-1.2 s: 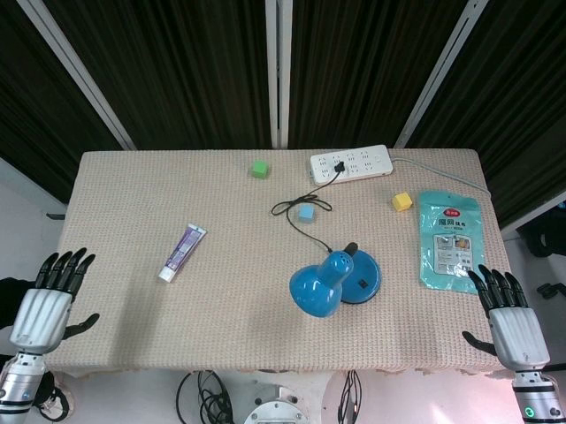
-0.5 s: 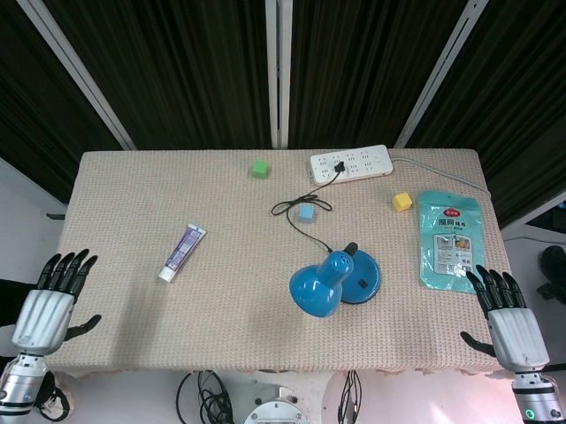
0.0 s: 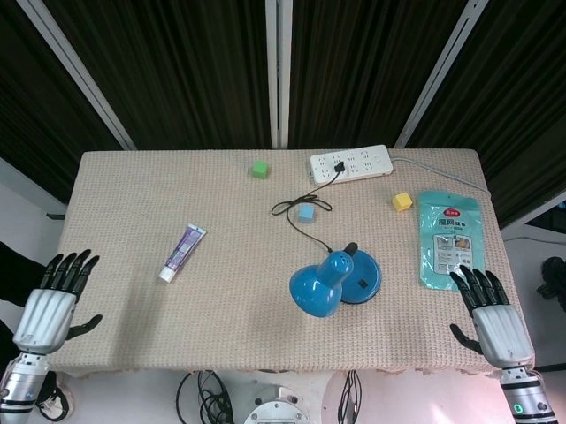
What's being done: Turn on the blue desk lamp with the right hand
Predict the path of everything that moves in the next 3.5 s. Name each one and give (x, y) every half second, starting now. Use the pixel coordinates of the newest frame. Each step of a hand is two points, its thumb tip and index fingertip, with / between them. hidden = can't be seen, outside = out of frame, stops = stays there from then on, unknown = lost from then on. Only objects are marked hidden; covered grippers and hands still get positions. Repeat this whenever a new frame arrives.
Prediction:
right robot hand: (451, 326)/(451, 273) (422, 323)/(402, 286) (393, 320)/(371, 286) (386, 314)/(361, 283) (385, 315)/(361, 283) (387, 315)/(364, 283) (402, 314)/(387, 278) (459, 328)/(463, 271)

